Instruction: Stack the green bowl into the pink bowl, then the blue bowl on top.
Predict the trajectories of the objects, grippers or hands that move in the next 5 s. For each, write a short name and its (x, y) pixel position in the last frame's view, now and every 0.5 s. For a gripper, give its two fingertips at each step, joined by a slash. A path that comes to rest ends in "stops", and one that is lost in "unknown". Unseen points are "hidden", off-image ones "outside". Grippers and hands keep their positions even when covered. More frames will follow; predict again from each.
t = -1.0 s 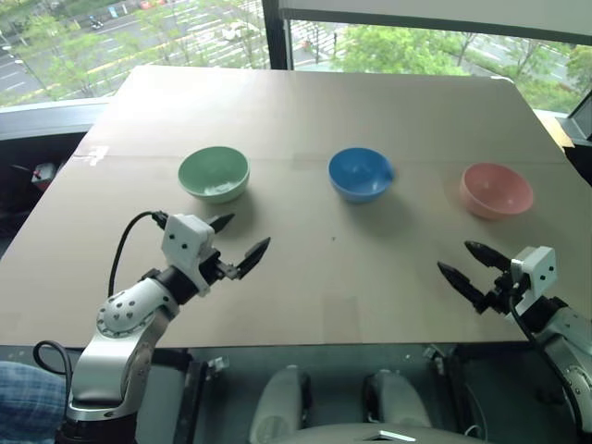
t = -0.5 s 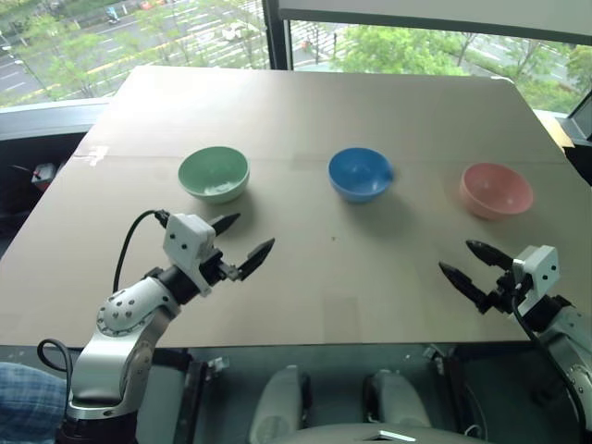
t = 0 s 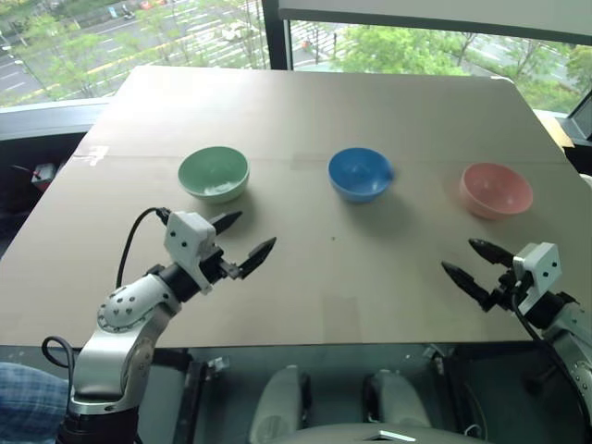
green bowl: (213, 174) (213, 174) (213, 174) (213, 174) (213, 174) (213, 174) (213, 174) (213, 174) (213, 174) (209, 173) (249, 178)
pink bowl: (496, 191) (496, 191) (496, 191) (493, 186) (408, 201) (370, 231) (359, 230) stops
left gripper: (242, 211)/(277, 237) (288, 199)/(317, 232) (306, 201)/(329, 243) (302, 203)/(327, 245) (265, 211)/(290, 243) (245, 210)/(270, 239) (235, 190)/(265, 216) (211, 155)/(247, 181) (196, 178)/(229, 203) (212, 182)/(234, 198) (256, 198)/(265, 210)
right gripper: (468, 240)/(441, 262) (518, 183)/(487, 206) (480, 195)/(461, 219) (479, 198)/(468, 209) (405, 222)/(389, 234) (370, 257)/(356, 272) (370, 206)/(360, 250) (379, 136)/(361, 182) (410, 140)/(388, 183) (414, 135)/(389, 177) (414, 135)/(388, 177)

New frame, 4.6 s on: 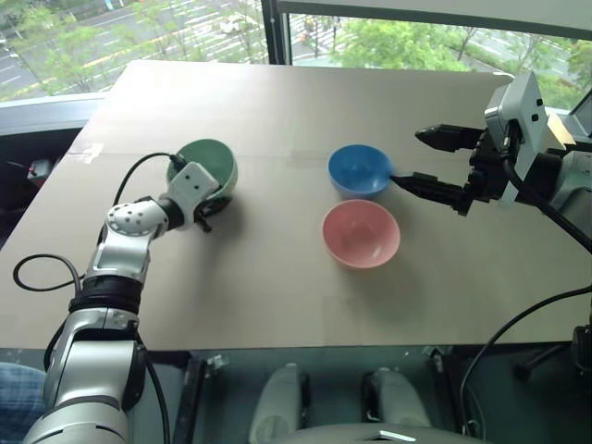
green bowl: (203, 170) (261, 180) (319, 190) (360, 200) (359, 211) (358, 221) (358, 228) (350, 221) (345, 230) (347, 243) (352, 241)
pink bowl: (362, 234) (362, 234) (362, 234) (362, 234) (362, 234) (362, 234) (360, 234) (351, 231) (348, 236) (350, 243) (353, 244)
blue bowl: (360, 173) (360, 173) (360, 173) (360, 173) (360, 173) (360, 173) (358, 172) (351, 166) (351, 157) (354, 154) (357, 189)
left gripper: (220, 187)/(231, 197) (265, 201)/(274, 214) (311, 215)/(317, 230) (335, 223)/(339, 237) (290, 201)/(300, 217) (245, 180)/(260, 197) (200, 168)/(222, 185) (190, 180)/(210, 199) (194, 180)/(212, 201) (201, 173)/(218, 194) (215, 168)/(231, 190)
right gripper: (414, 135)/(389, 177) (413, 135)/(388, 177) (412, 135)/(387, 177) (409, 137)/(382, 176) (395, 145)/(371, 177) (381, 154)/(359, 177) (349, 161)/(331, 179) (329, 173)/(320, 189) (331, 175)/(325, 184) (344, 175)/(332, 186) (354, 197)/(342, 224)

